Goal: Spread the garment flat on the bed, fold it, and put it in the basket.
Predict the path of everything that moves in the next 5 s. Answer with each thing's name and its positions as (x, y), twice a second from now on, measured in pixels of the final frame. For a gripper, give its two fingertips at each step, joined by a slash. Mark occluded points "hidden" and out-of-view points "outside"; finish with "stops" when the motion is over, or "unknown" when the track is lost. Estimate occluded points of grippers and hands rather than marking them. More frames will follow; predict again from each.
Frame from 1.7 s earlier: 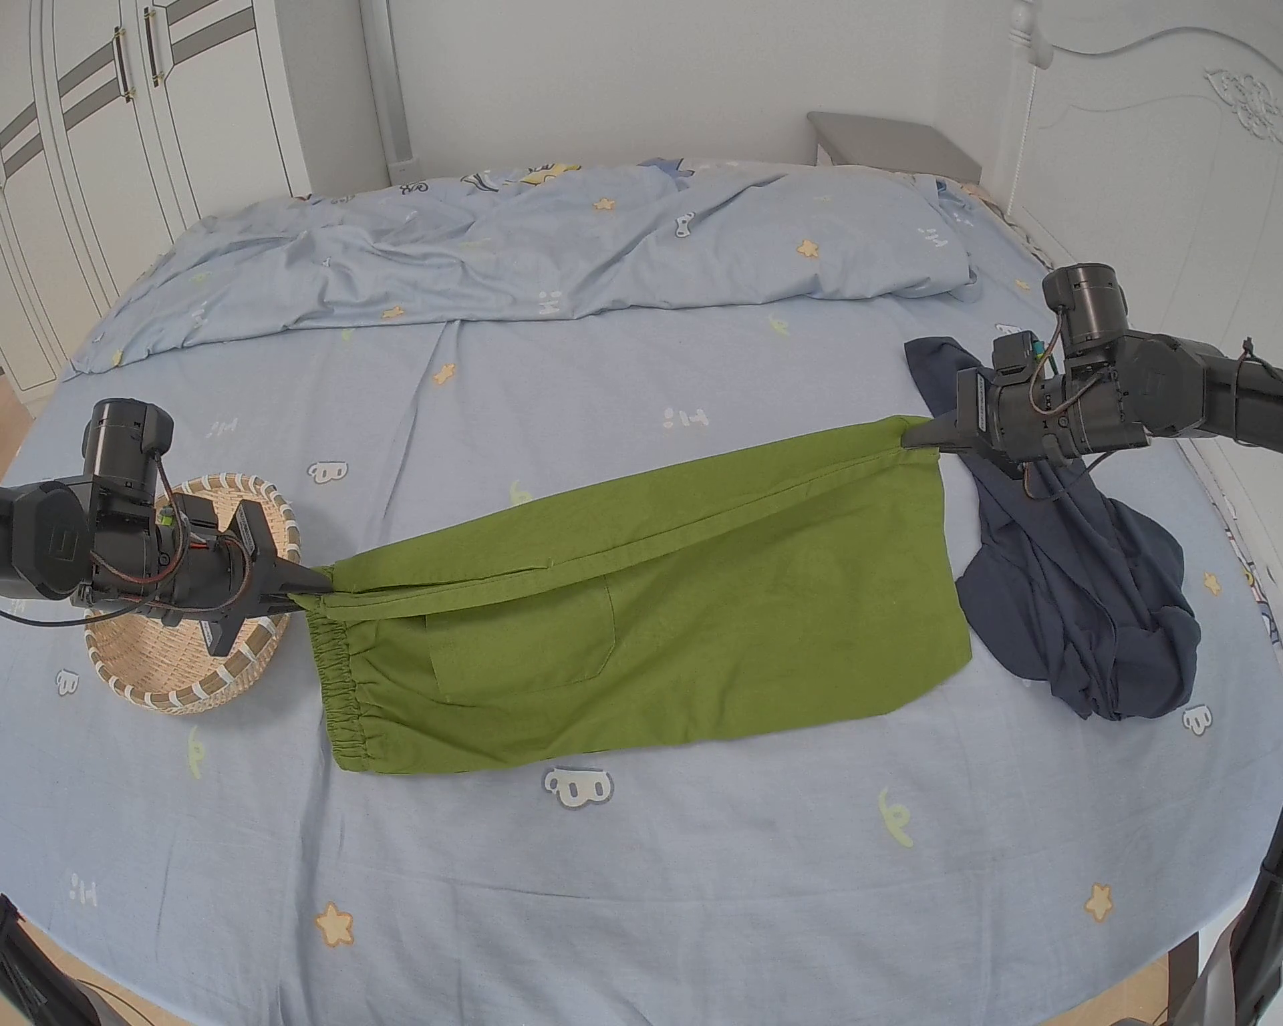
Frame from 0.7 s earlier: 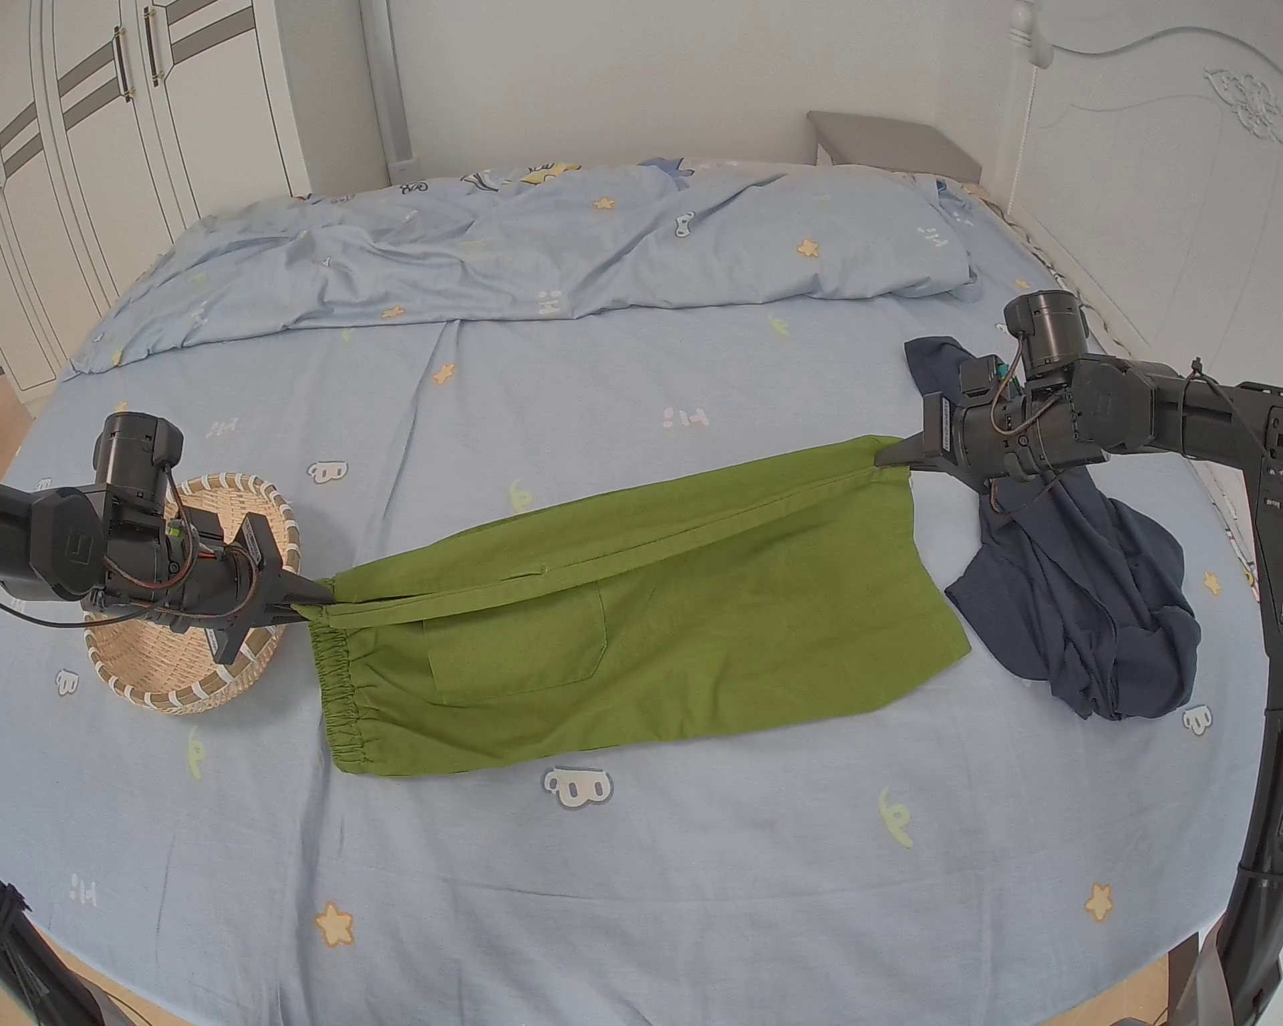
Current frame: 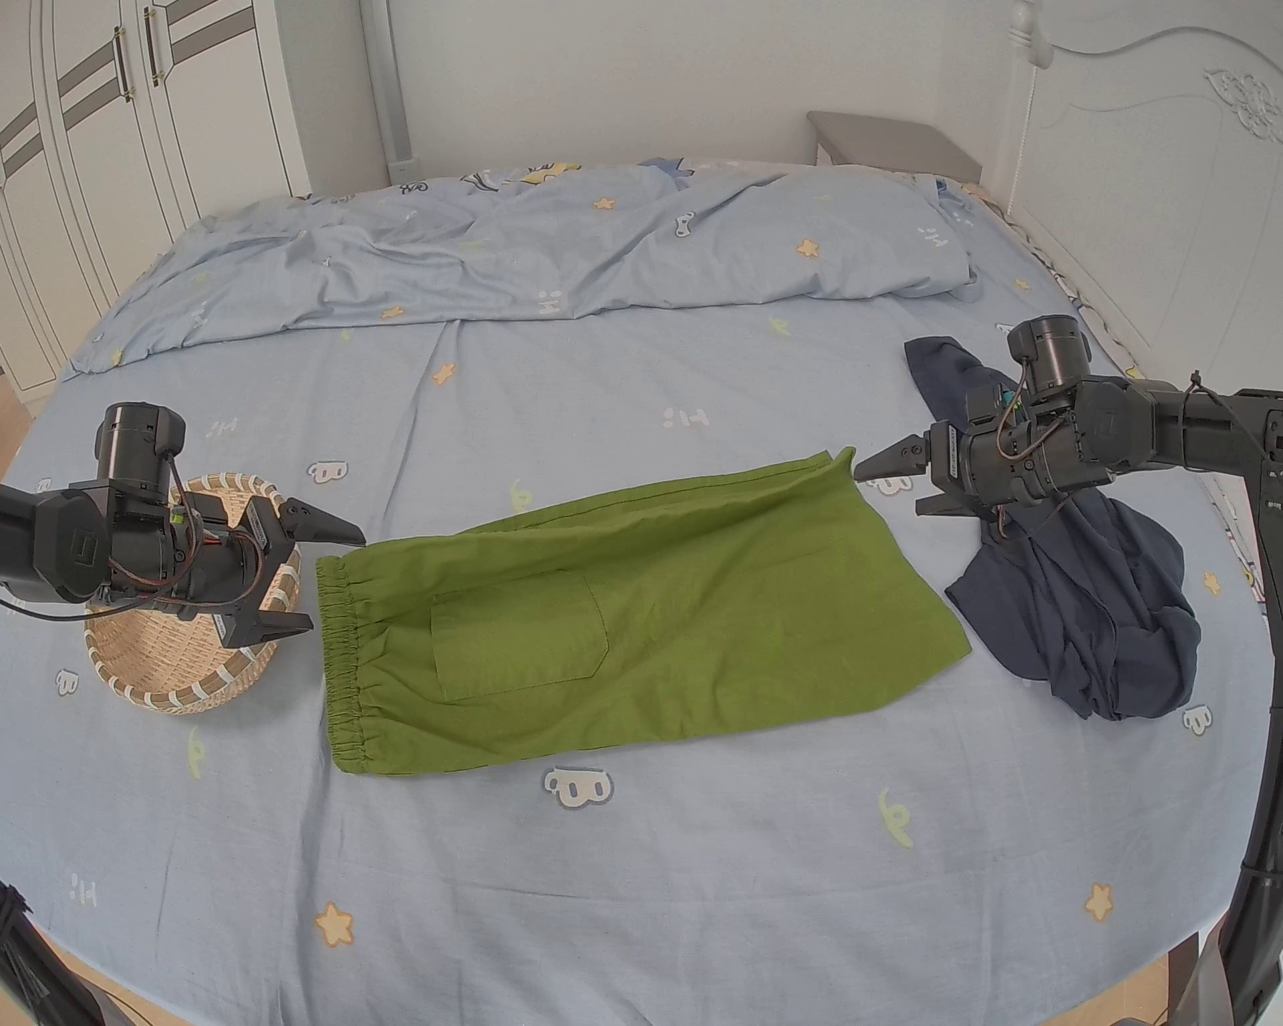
green shorts: (641, 623) (640, 615) (639, 610) (639, 609) (639, 609) (639, 609) (639, 609) (639, 610) (636, 611) (619, 613) (611, 613)
robot's left gripper: (307, 614)/(355, 533) (370, 561)/(414, 479) (382, 528)/(421, 449) (363, 625)/(406, 546) (305, 715)/(349, 673) (322, 707)/(366, 665) (342, 696)/(388, 657) (364, 703)/(406, 670) (379, 692)/(386, 686) (344, 688)/(351, 680) (341, 680)/(349, 673)
robot's right gripper: (853, 478)/(911, 509) (879, 512)/(936, 545) (934, 474)/(986, 516) (947, 460)/(998, 503) (942, 472)/(993, 513) (932, 484)/(984, 523) (930, 488)/(983, 527) (928, 489)/(981, 527) (929, 489)/(982, 527) (906, 541)/(962, 570) (879, 610)/(935, 631)

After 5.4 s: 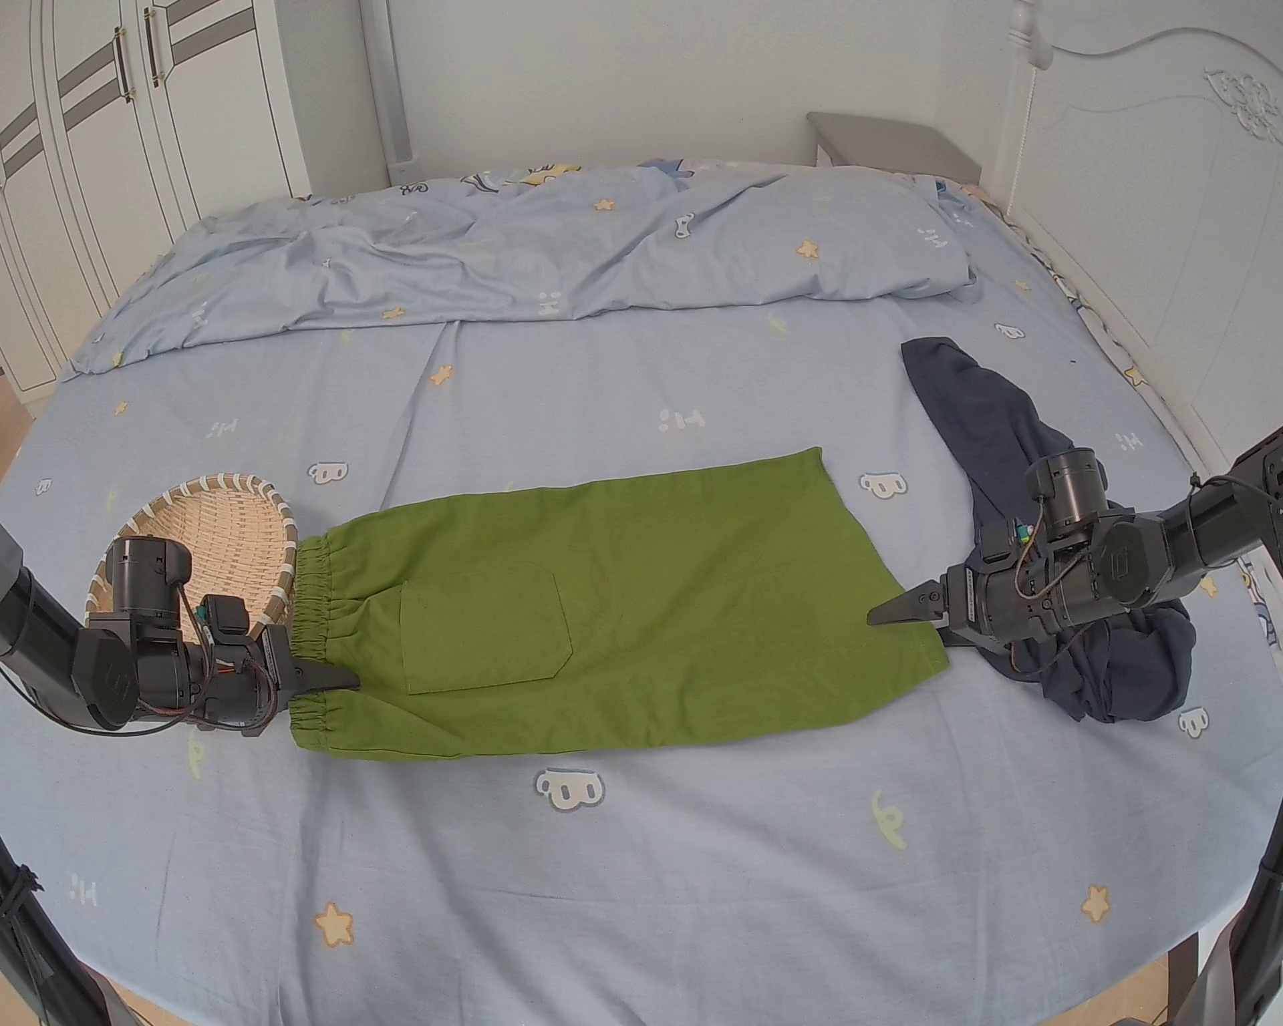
green shorts: (611, 613) (611, 613) (611, 613) (611, 665) (609, 757) (602, 834) (593, 854) (552, 836) (504, 814) (526, 827) (588, 832)
robot's left gripper: (341, 680)/(348, 673) (341, 679)/(348, 672) (341, 680)/(348, 672) (327, 701)/(334, 693) (287, 811)/(296, 808) (272, 867)/(280, 866) (270, 868)/(278, 866) (216, 821)/(225, 820) (165, 745)/(175, 747) (226, 780)/(240, 789) (379, 799)/(398, 817)
robot's right gripper: (863, 630)/(917, 651) (861, 633)/(908, 656) (895, 640)/(899, 642) (927, 649)/(931, 651) (963, 785)/(967, 786) (962, 901)/(966, 900) (935, 921)/(984, 908) (957, 797)/(1002, 797) (1012, 630)/(1048, 654) (1021, 628)/(1055, 650) (1023, 629)/(1056, 651)

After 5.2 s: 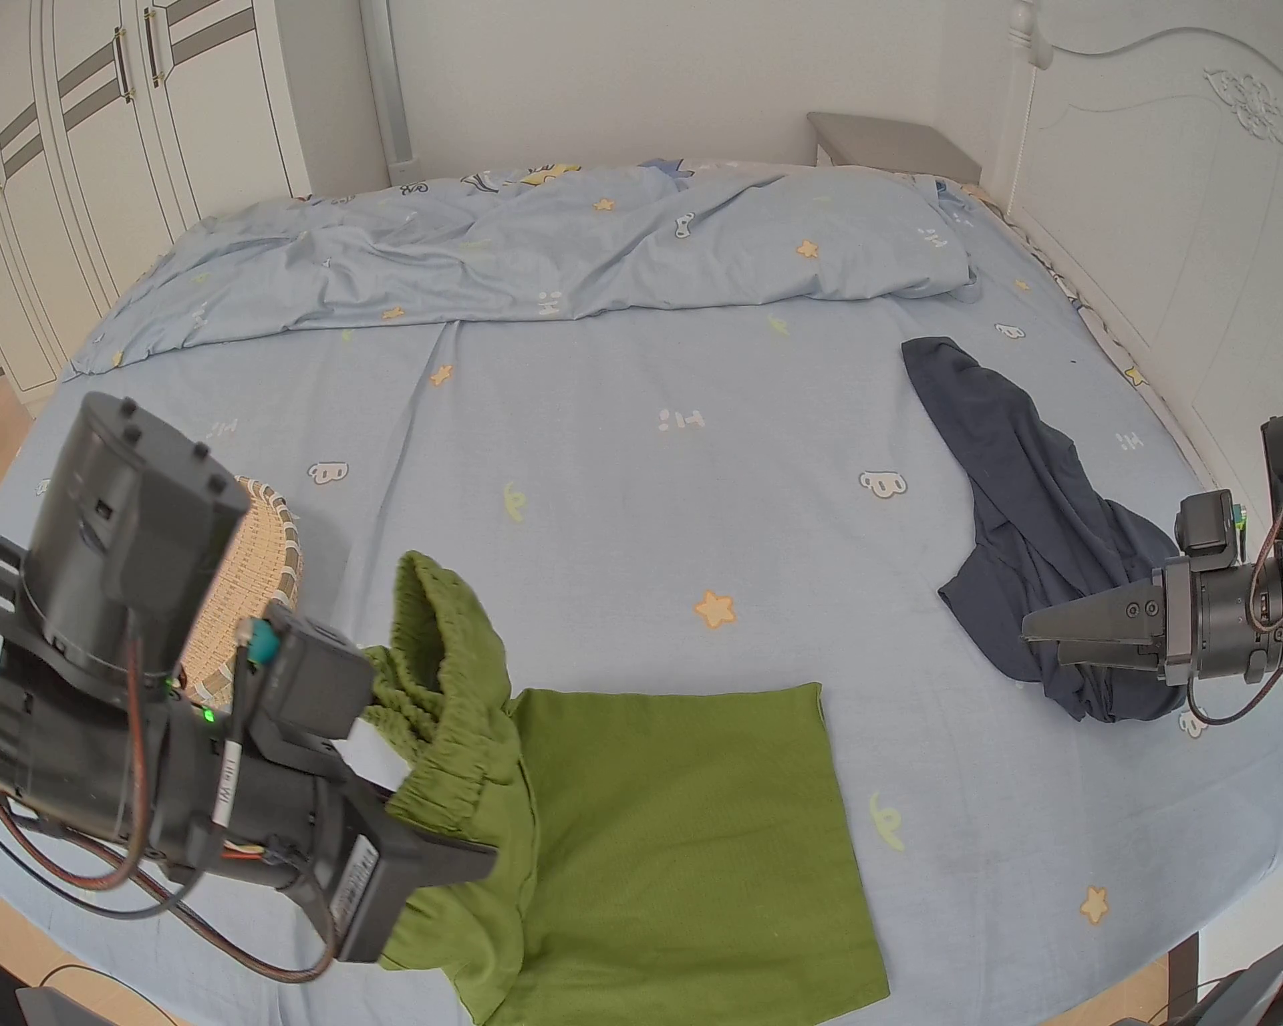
green shorts: (613, 834) (637, 843) (660, 852) (684, 862) (683, 860) (682, 859) (682, 858) (686, 855) (649, 829) (585, 787) (521, 746)
robot's left gripper: (466, 826)/(486, 846) (629, 883)/(651, 904) (732, 866)/(756, 882) (742, 877)/(857, 955) (744, 745)/(897, 781) (480, 818)/(562, 805) (496, 854)/(572, 840) (569, 864)/(644, 845) (596, 846)/(602, 844) (538, 796)/(544, 792) (450, 697)/(456, 694)
robot's right gripper: (1022, 630)/(1056, 652) (1021, 631)/(1055, 653) (1020, 632)/(1054, 654) (1021, 631)/(1055, 653) (1023, 629)/(1057, 652) (1034, 624)/(1064, 644) (1043, 628)/(1070, 645) (1045, 629)/(1070, 646) (1044, 632)/(1070, 648) (1046, 613)/(1071, 631) (1043, 609)/(1067, 627)

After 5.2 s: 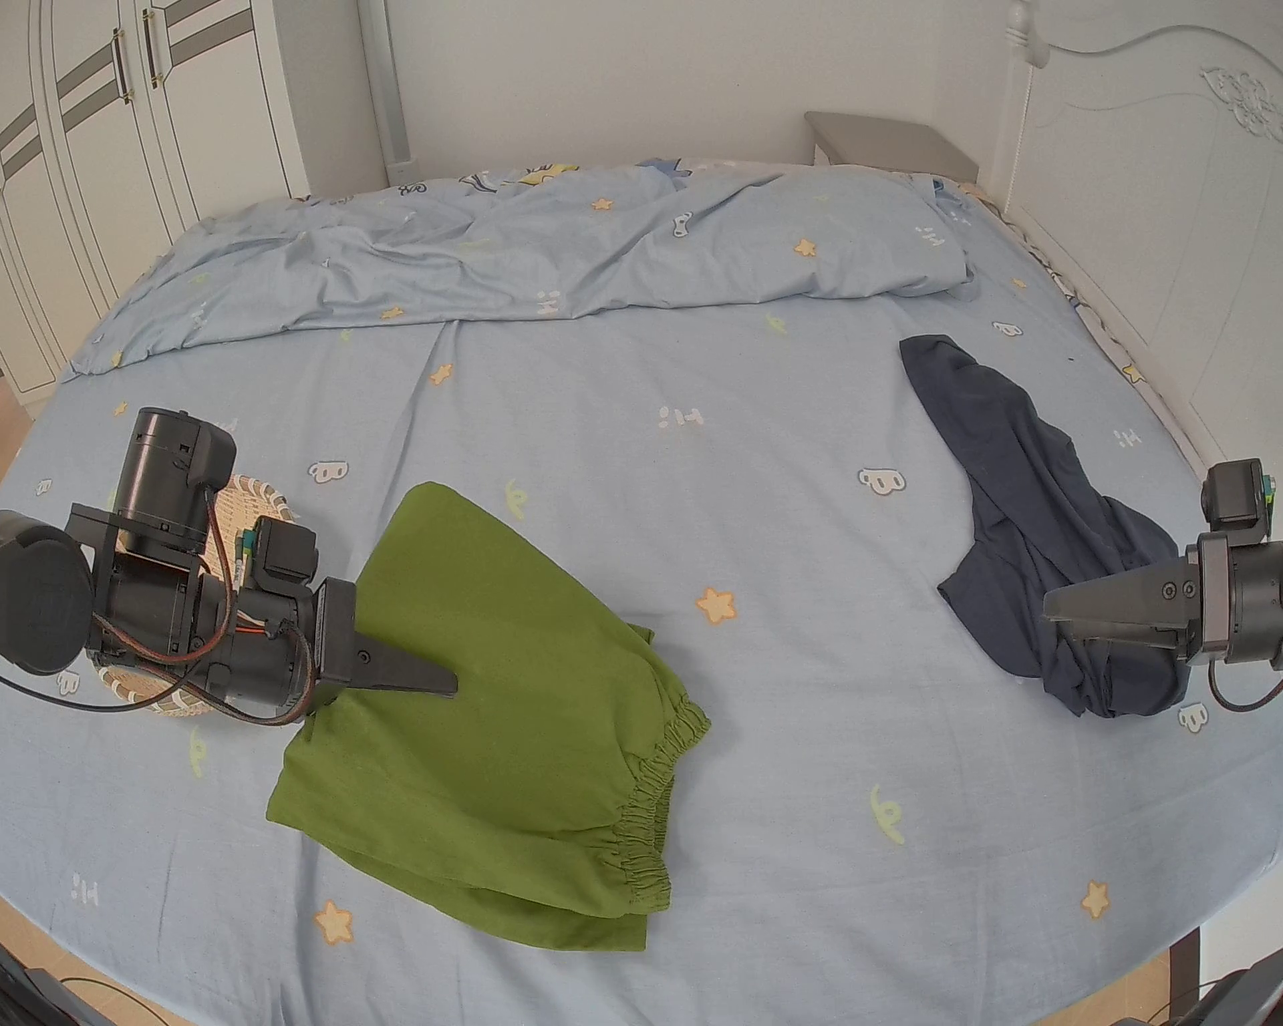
green shorts: (495, 729) (507, 738) (519, 747) (476, 693) (433, 569) (351, 513) (362, 580) (362, 596) stops
robot's left gripper: (441, 673)/(447, 670) (452, 687)/(459, 684) (489, 687)/(496, 685) (449, 633)/(456, 636) (394, 460)/(401, 463) (284, 378)/(290, 377) (277, 518)/(283, 517) (276, 573)/(281, 571) (273, 604)/(308, 589) (191, 585)/(266, 552) (82, 547)/(157, 516)
robot's right gripper: (1044, 607)/(1068, 625) (1046, 603)/(1070, 622) (1051, 601)/(1073, 619) (1064, 599)/(1081, 613) (1085, 590)/(1094, 602) (1094, 580)/(1102, 593) (1100, 577)/(1106, 590) (1092, 593)/(1099, 603) (1090, 594)/(1098, 604) (1091, 590)/(1100, 601) (1132, 736)/(1144, 668)

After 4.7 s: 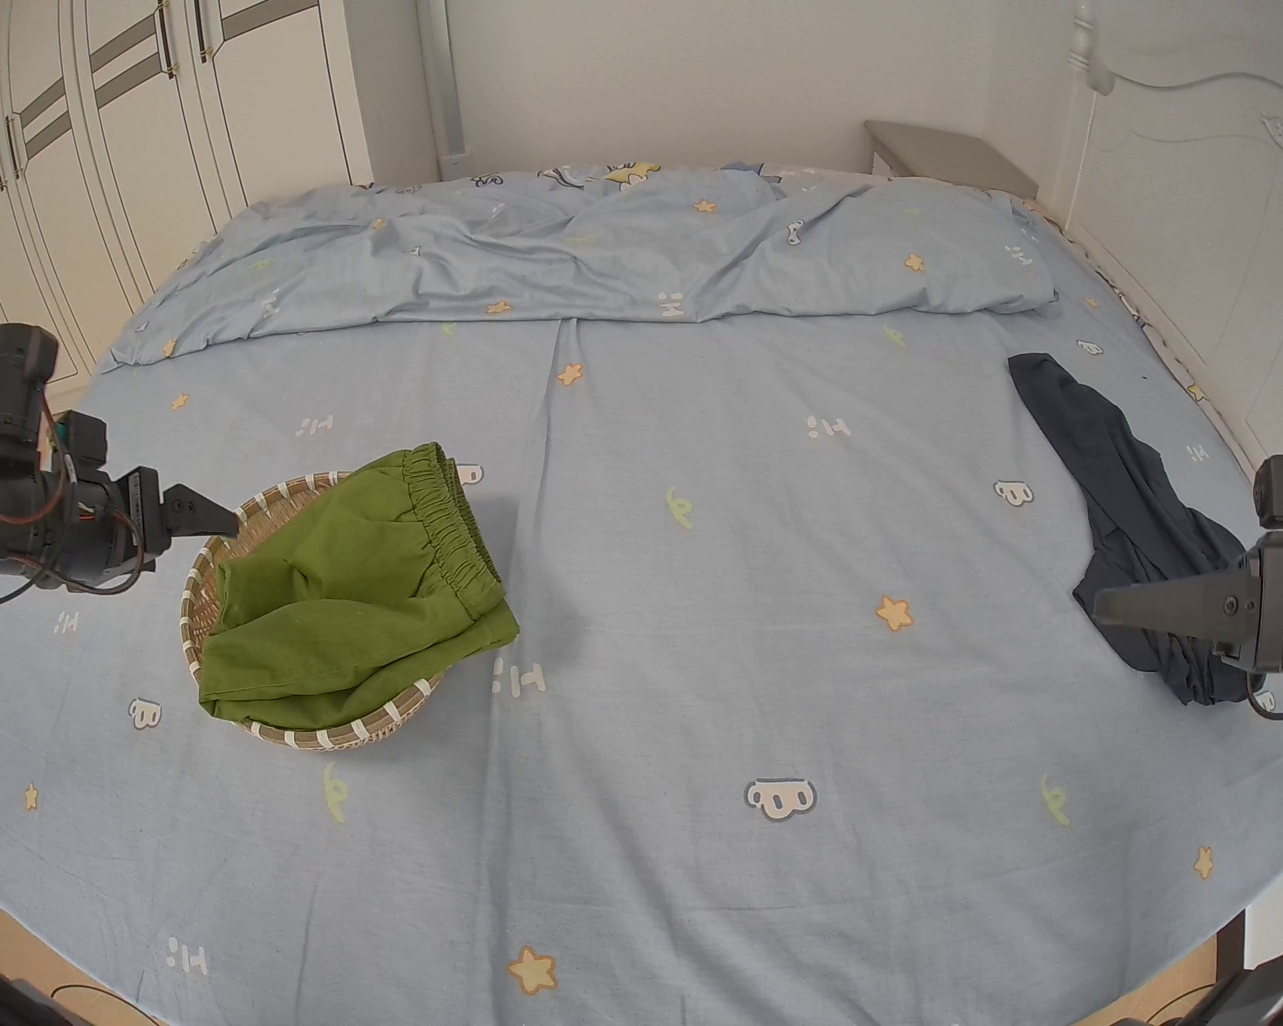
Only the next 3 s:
robot's left gripper: (152, 551)/(230, 517) (29, 611)/(91, 599) (78, 880)/(151, 932) (15, 837)/(95, 870) (38, 848)/(127, 892) (50, 858)/(136, 900) (50, 858)/(137, 901)
robot's right gripper: (1096, 608)/(1104, 608) (1171, 803)/(1183, 718) (1176, 969)/(1205, 864) (1171, 915)/(1222, 855) (1222, 843)/(1274, 819) (1199, 869)/(1268, 817) (1207, 859)/(1275, 812)

